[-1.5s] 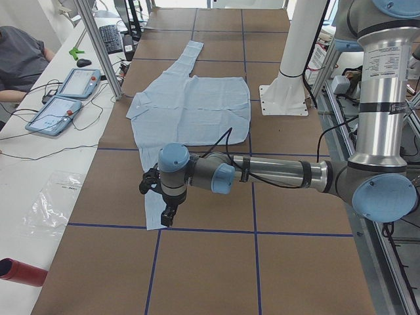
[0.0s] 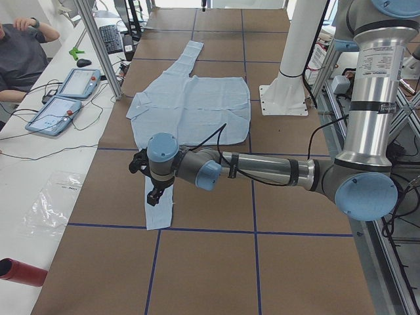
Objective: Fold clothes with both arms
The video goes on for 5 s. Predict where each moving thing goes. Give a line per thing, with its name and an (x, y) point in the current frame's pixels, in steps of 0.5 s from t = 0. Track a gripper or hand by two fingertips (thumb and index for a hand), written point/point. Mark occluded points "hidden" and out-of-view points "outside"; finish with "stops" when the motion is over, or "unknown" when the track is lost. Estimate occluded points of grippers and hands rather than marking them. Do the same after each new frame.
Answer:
seated person's hand with wristwatch: (21, 29)/(14, 27) (22, 23)/(16, 20) (24, 18)/(17, 13) (25, 12)/(19, 6) (28, 13)/(22, 9) (29, 15)/(23, 12) (24, 19)/(19, 17) (22, 18)/(17, 14) (19, 17)/(13, 13) (17, 16)/(10, 12) (15, 15)/(7, 11)
robot's right gripper: (204, 12)/(203, 8) (196, 26)/(193, 21) (193, 38)/(189, 33) (193, 43)/(189, 38) (194, 44)/(190, 39) (192, 44)/(190, 41) (191, 43)/(191, 43) (191, 42)/(191, 42) (189, 39)/(189, 39) (188, 44)/(188, 44) (187, 65)/(187, 65)

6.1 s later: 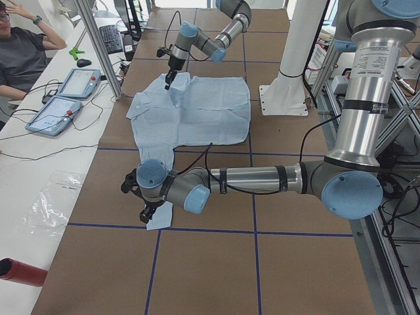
seated person's hand with wristwatch: (9, 12)/(3, 6) (11, 18)/(4, 13) (12, 23)/(4, 19) (11, 24)/(4, 19) (10, 26)/(3, 20) stops
robot's left gripper: (150, 217)/(163, 197) (149, 219)/(162, 199) (148, 218)/(161, 199) (147, 218)/(160, 199) (146, 217)/(159, 198) (147, 220)/(156, 199) (162, 225)/(164, 205) (168, 226)/(168, 207) (168, 229)/(168, 213) stops
robot's right gripper: (167, 90)/(167, 90) (162, 100)/(162, 100) (162, 103)/(162, 103) (159, 106)/(160, 105) (155, 105)/(157, 99) (164, 93)/(167, 87) (178, 70)/(179, 63) (186, 54)/(185, 47) stops

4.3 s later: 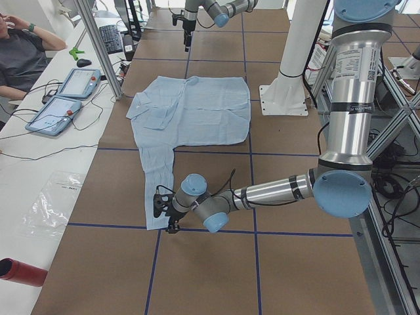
light blue long-sleeved shirt: (184, 121) (184, 121) (184, 121) (185, 121) (186, 118) (187, 115) (188, 111) stops
robot's left gripper: (168, 230)/(167, 216) (169, 229)/(169, 216) (170, 224)/(169, 219) (170, 207)/(170, 207) (161, 169)/(161, 169) (155, 113)/(155, 113) (167, 74)/(167, 74) (174, 78)/(174, 78) (196, 73)/(193, 67) (200, 82)/(194, 69) (208, 88)/(204, 74)
robot's right gripper: (187, 52)/(186, 46) (187, 52)/(186, 46) (188, 51)/(186, 45) (188, 51)/(187, 45) (190, 50)/(189, 44) (192, 42)/(190, 36) (193, 35)/(191, 29) (194, 35)/(191, 28) (193, 36)/(191, 29) (193, 37)/(192, 31) (207, 48)/(207, 43)

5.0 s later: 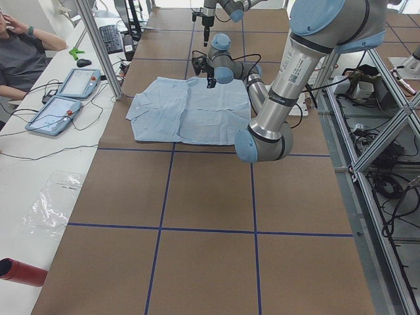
robot's left gripper: (208, 88)/(204, 74) (212, 95)/(209, 81) (212, 99)/(210, 85) (211, 103)/(210, 90) (211, 107)/(209, 94) (212, 107)/(210, 94) (211, 107)/(209, 94) (212, 113)/(210, 101) (221, 130)/(218, 119) (236, 139)/(233, 129) (241, 143)/(238, 134)
robot's right gripper: (206, 47)/(206, 42) (226, 66)/(226, 60) (238, 75)/(238, 68) (242, 78)/(241, 71) (241, 80)/(241, 74) (239, 81)/(239, 75) (240, 81)/(240, 78) (241, 79)/(241, 79) (240, 77)/(240, 77) stops

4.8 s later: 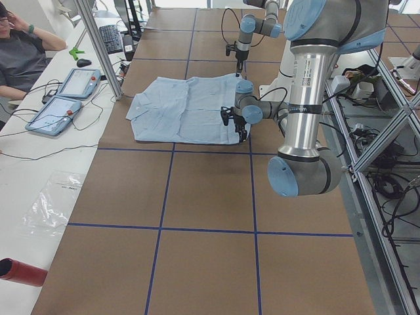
light blue long-sleeved shirt: (190, 110) (189, 110) (188, 110) (187, 110) (185, 110) (180, 109) (175, 109) (170, 108) (166, 108) stops
robot's left gripper: (241, 142)/(237, 133) (244, 145)/(241, 136) (244, 139)/(244, 138) (245, 132)/(245, 132) (238, 130)/(238, 130) (227, 124)/(227, 124) (210, 112)/(210, 111) (181, 111)/(181, 111) (156, 110)/(156, 110) (145, 116)/(145, 116) (145, 124)/(143, 114)
robot's right gripper: (238, 77)/(238, 77) (237, 77)/(237, 76) (236, 76)/(236, 76) (231, 74)/(231, 74) (225, 68)/(225, 68) (218, 63)/(218, 63) (206, 56)/(206, 56) (189, 55)/(189, 55) (171, 57)/(171, 57) (162, 65)/(162, 65) (163, 69)/(164, 67)

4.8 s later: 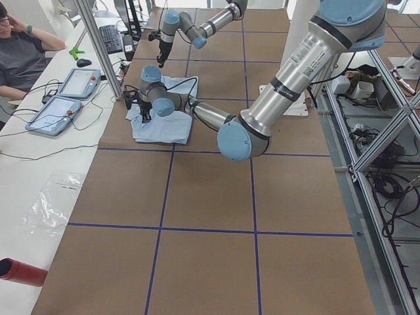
light blue long-sleeved shirt: (164, 111) (164, 111) (164, 111) (164, 111) (164, 111) (168, 105) (194, 91) (217, 82) (228, 83) stops
robot's left gripper: (144, 122)/(143, 116) (146, 123)/(143, 109) (151, 118)/(148, 103) (153, 114)/(149, 99) (153, 116)/(150, 101) (153, 115)/(150, 100) (157, 116)/(153, 101) (160, 117)/(156, 101) (166, 115)/(163, 99) (195, 109)/(191, 95) (209, 111)/(205, 100)
robot's right gripper: (161, 68)/(162, 67) (173, 68)/(176, 64) (188, 77)/(191, 71) (193, 81)/(195, 76) (194, 79)/(195, 78) (198, 68)/(198, 68) (226, 53)/(226, 53) (264, 58)/(264, 58) (266, 62)/(264, 60) (241, 60)/(240, 57) (228, 57)/(228, 54)

